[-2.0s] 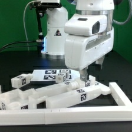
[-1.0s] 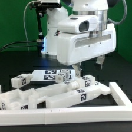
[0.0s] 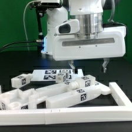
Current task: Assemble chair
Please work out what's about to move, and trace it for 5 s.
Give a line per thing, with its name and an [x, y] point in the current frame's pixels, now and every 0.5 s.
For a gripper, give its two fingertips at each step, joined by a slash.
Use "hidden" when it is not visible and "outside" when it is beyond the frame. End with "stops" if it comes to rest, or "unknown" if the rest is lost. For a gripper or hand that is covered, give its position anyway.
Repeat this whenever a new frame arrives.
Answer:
white chair leg: [83, 82] [84, 82] [84, 82] [85, 77] [87, 66] [87, 66] [86, 67] [89, 70] [91, 74] [93, 76] [93, 76]
white chair seat: [19, 101] [18, 101] [16, 100] [15, 100] stops
gripper: [78, 74]/[100, 73] [78, 78]/[96, 80] [81, 81]/[92, 83] [83, 76]/[91, 76] [85, 66]/[94, 65] [81, 65]/[90, 64] [81, 65]/[90, 65] [88, 69]/[96, 68] [88, 74]/[96, 73] [88, 76]/[98, 75] [77, 65]/[95, 63]

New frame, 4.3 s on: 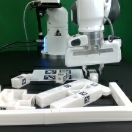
white chair backrest: [74, 93] [74, 93] [74, 93] [74, 93] [74, 93] [74, 93] [74, 93] [74, 93] [74, 93] [73, 92] [67, 80]
gripper: [90, 76]/[97, 75] [84, 71]/[101, 69] [75, 65]/[94, 62] [67, 67]/[87, 66] [63, 68]/[83, 67] [49, 75]/[69, 75] [48, 85]/[65, 88] [46, 88]/[63, 92] [51, 92]/[67, 97] [54, 93]/[63, 96] [56, 88]/[63, 90]

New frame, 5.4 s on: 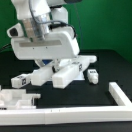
white chair backrest: [62, 70] [50, 64] [38, 60] [31, 60] [20, 62] [10, 61] [8, 63] [4, 64] [2, 67] [3, 71] [7, 73]
white chair leg: [22, 81] [22, 81] [22, 81] [22, 81] [22, 81] [22, 81] [22, 81] [22, 81] [22, 81] [23, 81] [25, 81]
gripper: [47, 72]/[55, 72] [45, 69]/[53, 69] [22, 61]/[31, 61] [20, 63]/[29, 62] [4, 66]/[12, 65] outside/[7, 65] outside/[1, 65] outside outside outside outside/[2, 79]

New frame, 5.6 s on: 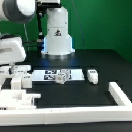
white chair seat: [15, 100] [15, 100] [15, 100] [15, 100] [15, 100] [15, 100] [15, 100] [15, 100] [15, 100] [22, 101] [30, 100]
gripper: outside/[9, 74] [4, 75]/[23, 74] [3, 79]/[22, 78] [8, 78]/[24, 82] [9, 79]/[23, 83] [13, 80]/[22, 87] [14, 84]/[18, 92] [14, 88]/[17, 96] [14, 91]/[16, 101] [15, 94]/[16, 97] [23, 95]/[24, 96]

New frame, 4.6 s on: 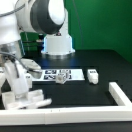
white chair seat: [24, 101] [32, 100] [49, 100] [66, 100] [79, 99] [90, 100] [100, 100] [103, 100] stops
gripper: [17, 95]/[18, 96] [23, 95]/[24, 96] [39, 97]/[39, 97] [45, 98]/[46, 98] [66, 100]/[67, 100] [76, 102]/[77, 102] [83, 104]/[84, 104] [83, 105]/[84, 105] [76, 100]/[91, 99] [73, 88]/[97, 86] [68, 82]/[91, 81]

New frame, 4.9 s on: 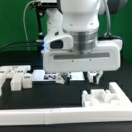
white chair leg: [93, 76] [93, 76] [93, 76] [93, 76] [93, 76] [93, 76] [93, 76] [93, 76] [95, 75] [98, 75] [99, 76]
gripper: [70, 85]/[93, 84] [66, 80]/[89, 80] [70, 76]/[91, 75] [72, 75]/[93, 74] [82, 74]/[102, 73] [86, 74]/[104, 73] [86, 74]/[105, 73] [88, 77]/[100, 77] [97, 74]/[105, 73] [96, 76]/[102, 74] [101, 77]/[103, 74]

